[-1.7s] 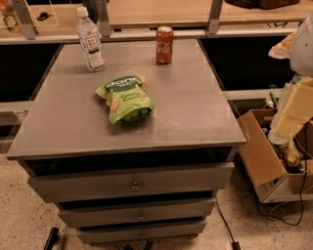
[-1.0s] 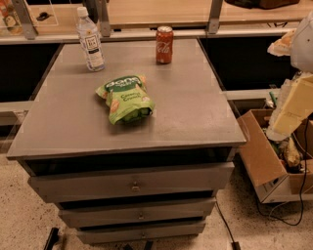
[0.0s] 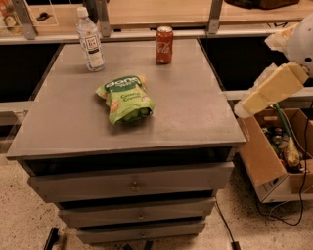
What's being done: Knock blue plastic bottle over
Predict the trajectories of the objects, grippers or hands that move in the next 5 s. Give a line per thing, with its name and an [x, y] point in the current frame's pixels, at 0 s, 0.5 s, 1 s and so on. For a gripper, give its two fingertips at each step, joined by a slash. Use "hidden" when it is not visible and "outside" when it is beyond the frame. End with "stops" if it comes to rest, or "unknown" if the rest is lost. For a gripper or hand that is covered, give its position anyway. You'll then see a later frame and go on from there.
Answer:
robot gripper: [239, 112]/[243, 101] [226, 97]/[233, 86] [216, 90]/[224, 79] [206, 85]/[215, 75] [188, 83]/[197, 74] [165, 83]/[173, 73] [143, 82]/[150, 73] [126, 78]/[134, 69] [110, 72]/[118, 64] [95, 68]/[103, 59] [86, 65]/[93, 55]

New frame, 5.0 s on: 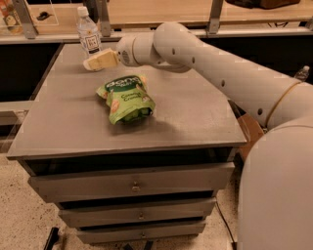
clear plastic bottle with white cap: [91, 41] [91, 41] [91, 41] [91, 41] [91, 41] [90, 40] [92, 39] [93, 37] [92, 36] [92, 35] [93, 32]
robot gripper: [86, 65]/[93, 55] [79, 61]/[88, 51] [72, 58]/[83, 47] [69, 57]/[81, 44] [71, 53]/[82, 42] [77, 48]/[84, 40] [80, 46]/[87, 38] [83, 44]/[89, 34] [83, 46]/[89, 31] [84, 48]/[89, 29] [87, 45]/[91, 26]

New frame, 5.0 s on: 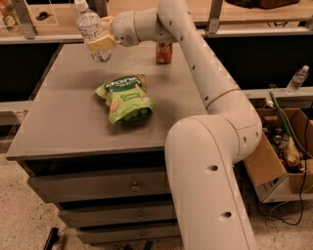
clear plastic bottle with white cap: [93, 32] [99, 27] [101, 31] [102, 40] [96, 49] [89, 58] [84, 67] [84, 73] [83, 77] [83, 81] [81, 82]
robot gripper: [87, 45]/[91, 26] [92, 41]/[97, 20] [97, 46]/[98, 22] [100, 56]/[99, 29] [98, 64]/[93, 36] [95, 72]/[86, 43] [93, 80]/[82, 52] [95, 84]/[81, 58] [96, 88]/[81, 63] [96, 91]/[80, 67] [95, 93]/[79, 68]

